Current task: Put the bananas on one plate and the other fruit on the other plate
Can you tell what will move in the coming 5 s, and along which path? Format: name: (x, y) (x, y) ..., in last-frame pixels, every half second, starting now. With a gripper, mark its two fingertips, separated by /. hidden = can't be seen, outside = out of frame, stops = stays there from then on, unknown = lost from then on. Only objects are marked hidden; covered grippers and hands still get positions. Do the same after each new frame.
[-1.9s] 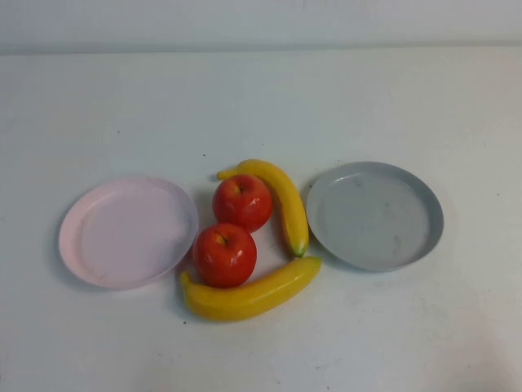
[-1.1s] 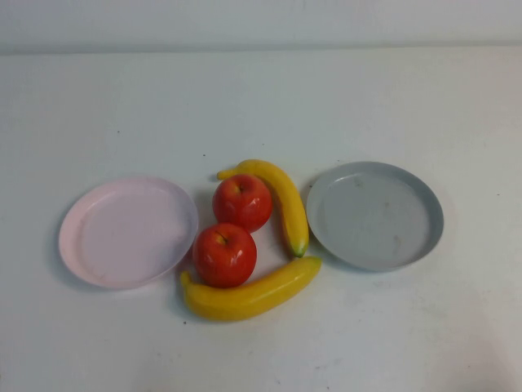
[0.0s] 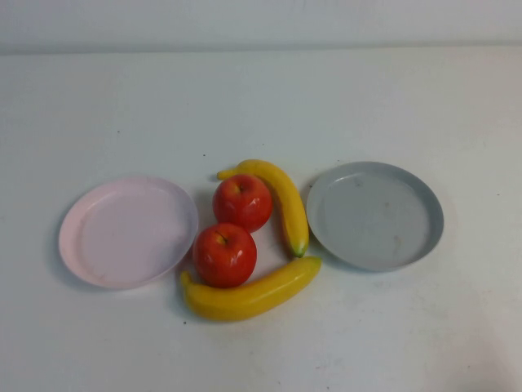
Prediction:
red apple: (224, 255) (224, 255) (224, 255) (224, 255) (224, 255) (224, 255) (224, 255) (222, 253) (218, 247) (147, 235) (107, 223)
robot's left gripper: outside outside (66, 306)/(67, 306) (126, 257)/(126, 257) (203, 233)/(222, 247) (208, 220)/(249, 254) (214, 221)/(253, 254) (215, 222)/(251, 255) (213, 216)/(246, 246) (112, 183)/(155, 201) (89, 194)/(136, 210)

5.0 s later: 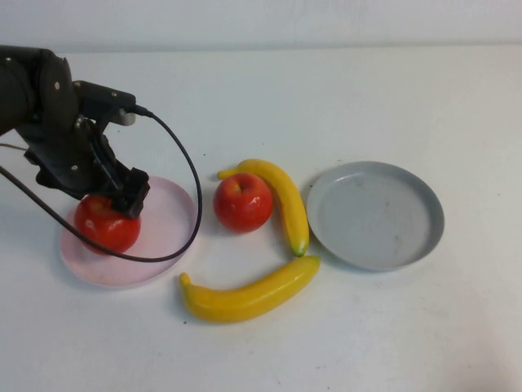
red apple: (243, 202) (243, 202) (243, 202) (243, 203) (241, 207) (200, 196) (167, 196) (163, 203) (164, 205) (164, 207) (167, 209)
robot's left gripper: (89, 194)/(136, 210) (98, 177)/(147, 191) (227, 157)/(268, 182) (234, 171)/(272, 197) (237, 178)/(268, 200) (207, 158)/(241, 181) (153, 170)/(190, 187) (152, 173)/(196, 192) (146, 138)/(151, 140) (69, 169)/(69, 169) (26, 268)/(26, 268)

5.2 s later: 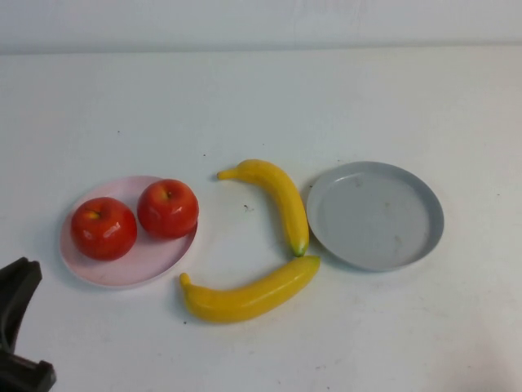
yellow banana: (248, 296) (248, 296) (248, 296) (248, 296) (248, 296) (248, 296) (248, 296) (250, 296) (253, 296) (256, 296) (265, 225)
robot's left gripper: (30, 272)/(31, 272) outside outside stops
robot's right gripper: outside outside outside outside outside outside outside (367, 229)/(368, 228) (258, 308)/(254, 272) (271, 325)/(263, 292) (244, 265)/(252, 239)

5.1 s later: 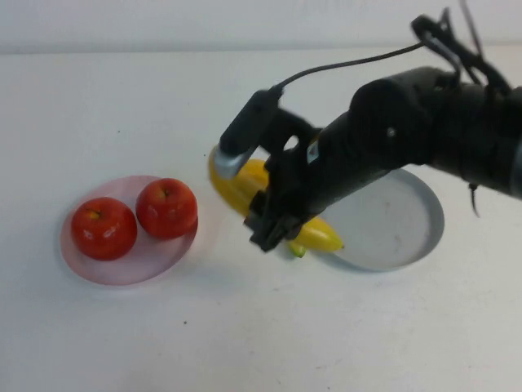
yellow banana: (267, 207) (394, 207) (389, 209) (387, 212) (388, 211) (392, 211) stops
yellow banana with green tip: (278, 198) (278, 198) (278, 198) (278, 198) (290, 189) (310, 175) (329, 160) (351, 192) (357, 211) (356, 216) (356, 216)
robot's right gripper: (255, 227)/(270, 205) (373, 211)/(396, 203) (362, 202)/(401, 190) (262, 167)/(289, 138) (258, 198)/(282, 173) (260, 190)/(273, 177) (320, 146)/(341, 140) (347, 188)/(367, 182) (342, 196)/(378, 185) (396, 188)/(399, 187) (490, 293)/(491, 293)

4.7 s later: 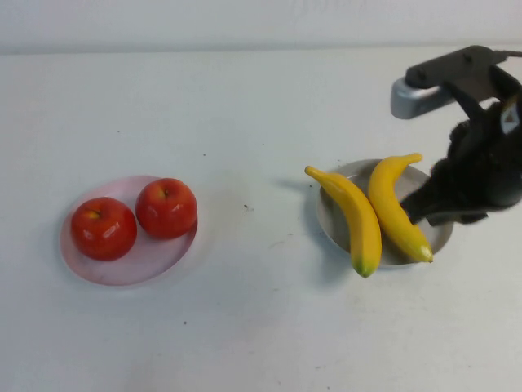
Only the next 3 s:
robot's right gripper: (433, 212)/(433, 212) (509, 317)/(509, 317) outside outside outside stops

